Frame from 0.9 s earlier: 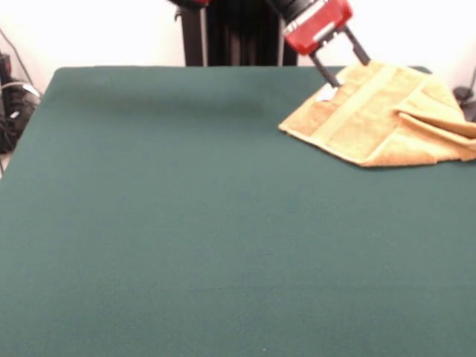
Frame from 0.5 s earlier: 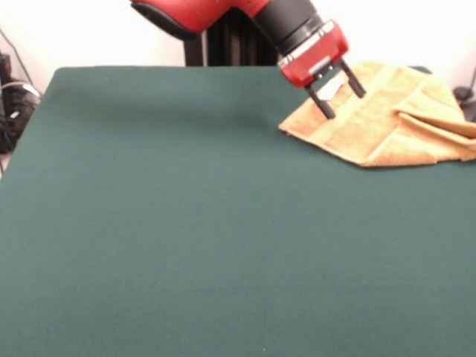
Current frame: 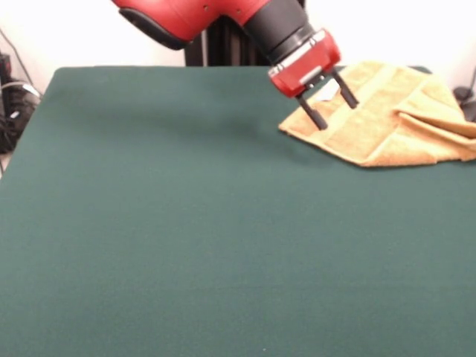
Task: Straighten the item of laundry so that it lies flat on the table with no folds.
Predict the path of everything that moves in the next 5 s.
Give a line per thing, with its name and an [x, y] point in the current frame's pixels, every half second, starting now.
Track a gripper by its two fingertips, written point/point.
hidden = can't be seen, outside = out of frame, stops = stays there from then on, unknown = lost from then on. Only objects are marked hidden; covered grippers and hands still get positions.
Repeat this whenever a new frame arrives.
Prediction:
red robot gripper with black fingers: [323, 127]/[355, 106] [306, 118]/[337, 95] [283, 123]/[313, 100] [283, 143]/[312, 119] [309, 141]/[335, 115] [323, 139]/[349, 112] [335, 138]/[360, 110] [338, 150]/[362, 122] [338, 166]/[365, 139] [340, 173]/[369, 148] [311, 136]/[346, 117]

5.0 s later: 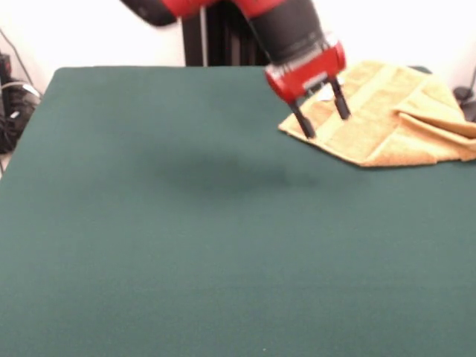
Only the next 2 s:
red robot gripper with black fingers: [311, 136]/[346, 117] [257, 100]/[296, 86] [230, 56]/[268, 48] outside outside

